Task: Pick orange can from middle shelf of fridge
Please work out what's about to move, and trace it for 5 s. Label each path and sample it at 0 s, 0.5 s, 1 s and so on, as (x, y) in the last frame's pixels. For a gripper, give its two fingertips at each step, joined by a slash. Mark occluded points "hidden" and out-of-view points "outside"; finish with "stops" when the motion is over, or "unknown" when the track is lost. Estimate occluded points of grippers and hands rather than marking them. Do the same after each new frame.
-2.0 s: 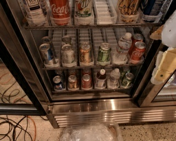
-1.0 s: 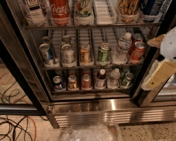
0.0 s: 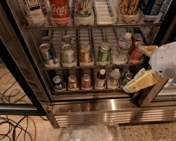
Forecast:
robot gripper: (124, 90)/(139, 48) (119, 90)/(137, 50) (112, 91)/(131, 53) (102, 93)/(125, 58) (92, 96)/(118, 63) (90, 96)/(116, 64) (87, 98)/(114, 67) (81, 101)/(110, 71) (78, 102)/(107, 73) (78, 101)/(107, 72) (78, 97)/(108, 70)

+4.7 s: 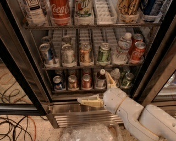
robot gripper: (78, 100)/(106, 72) (78, 95)/(108, 70) (78, 91)/(109, 67) (78, 88)/(109, 65) (77, 84)/(108, 62) (76, 81)/(107, 61) (77, 78)/(104, 61) (78, 76)/(101, 61) (80, 74)/(99, 62) (81, 72)/(97, 62) (83, 69)/(96, 61)

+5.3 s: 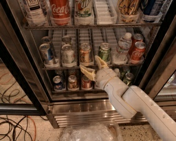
orange can: (86, 53) (86, 53) (86, 53) (86, 53) (86, 53) (86, 53) (86, 53) (86, 52) (85, 49) (85, 47) (85, 46)
robot gripper: (80, 66)/(96, 56) (79, 64)/(95, 55) (78, 62)/(95, 53) (75, 54)/(92, 47) (76, 54)/(92, 47) (76, 53)/(92, 48) (77, 53)/(92, 49) (77, 52)/(92, 48) (76, 49)/(91, 44) (76, 46)/(92, 42) (76, 46)/(92, 41)

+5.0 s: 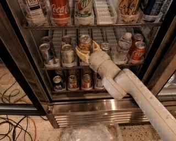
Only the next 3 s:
orange can: (85, 46) (85, 51) (84, 55) (85, 58) (90, 60) (95, 65) (98, 70)
robot gripper: (76, 46)/(92, 41) (76, 51)/(92, 44) (75, 56)/(91, 48) (76, 61)/(92, 51) (80, 63)/(97, 53) (85, 70)/(102, 58) (89, 77)/(105, 63)

